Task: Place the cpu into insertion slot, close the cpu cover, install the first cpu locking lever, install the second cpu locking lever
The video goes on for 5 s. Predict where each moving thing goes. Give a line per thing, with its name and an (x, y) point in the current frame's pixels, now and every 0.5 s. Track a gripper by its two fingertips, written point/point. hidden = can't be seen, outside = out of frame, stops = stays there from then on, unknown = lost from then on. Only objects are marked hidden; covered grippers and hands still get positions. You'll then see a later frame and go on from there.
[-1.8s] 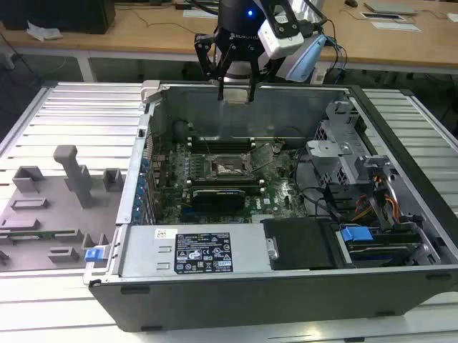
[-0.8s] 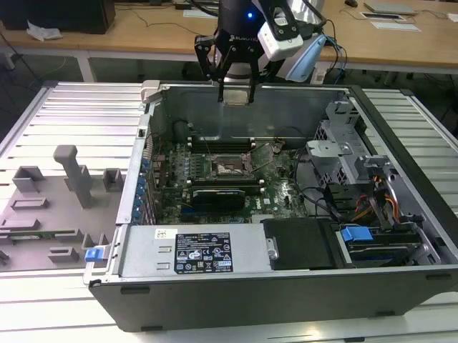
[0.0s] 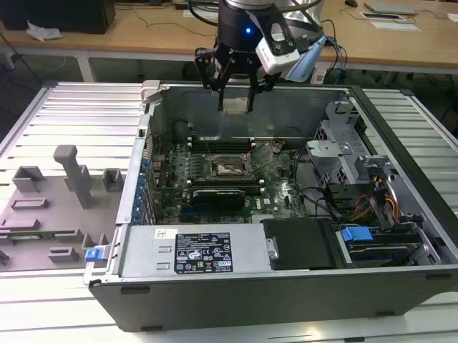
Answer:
silver CPU chip: (235, 106) (234, 111) (234, 115) (234, 120) (234, 121) (234, 123) (235, 125) stops
gripper: (247, 109)/(223, 108) (247, 114)/(222, 114) (246, 118)/(222, 118) (246, 122)/(222, 122) (245, 126)/(222, 125) (247, 128)/(223, 125) (247, 129)/(225, 125) (248, 130)/(226, 125) stops

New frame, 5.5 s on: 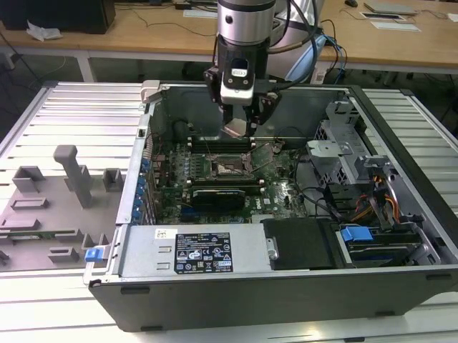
silver CPU chip: (235, 129) (235, 129) (235, 130) (236, 131) (236, 132) (237, 133) (237, 134) (238, 135) (238, 136) (238, 136) (238, 140)
gripper: (249, 134)/(230, 125) (249, 135)/(231, 125) (249, 136)/(231, 125) (248, 138)/(232, 126) (248, 140)/(234, 127) (247, 142)/(235, 128) (246, 142)/(237, 128) (246, 143)/(238, 129) (245, 145)/(239, 129) (244, 146)/(240, 131) (243, 149)/(240, 134)

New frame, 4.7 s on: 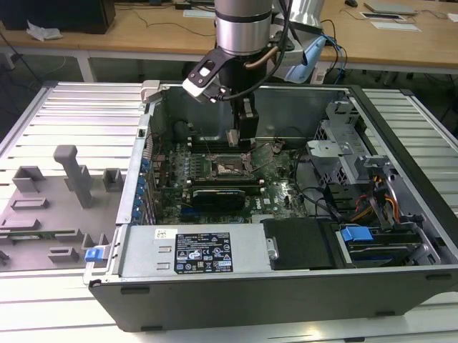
silver CPU chip: (238, 137) (238, 141) (237, 145) (235, 149) (234, 151) (234, 153) (232, 155) (231, 157) (230, 159) stops
gripper: (244, 147)/(240, 132) (243, 151)/(239, 136) (242, 155)/(238, 140) (239, 159)/(236, 144) (238, 162)/(235, 147) (237, 164)/(235, 149) (235, 165)/(233, 150) (232, 166)/(231, 151) (231, 168)/(230, 153) (231, 170)/(230, 156) (230, 172)/(230, 157)

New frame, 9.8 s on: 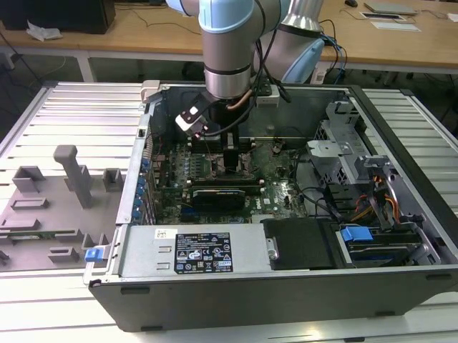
gripper: (231, 173)/(230, 156) (231, 172)/(230, 156) (231, 169)/(231, 160) (231, 165)/(231, 164) (231, 163)/(231, 162) (232, 158)/(232, 158) (232, 152)/(232, 152) stops

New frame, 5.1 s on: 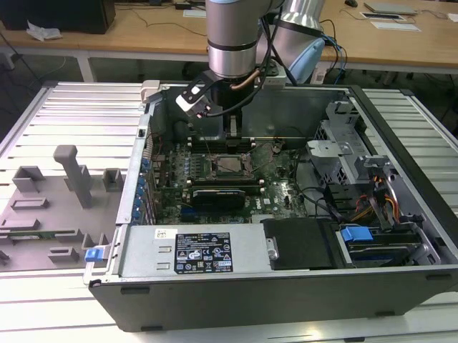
gripper: (233, 152)/(233, 152) (233, 147)/(233, 147) (233, 144)/(233, 144) (236, 143)/(236, 142) (245, 143)/(245, 143) (255, 143)/(255, 143) (263, 144)/(263, 143) (270, 144)/(270, 144) (276, 144)/(276, 144) (276, 144)/(276, 144) (280, 145)/(280, 145)

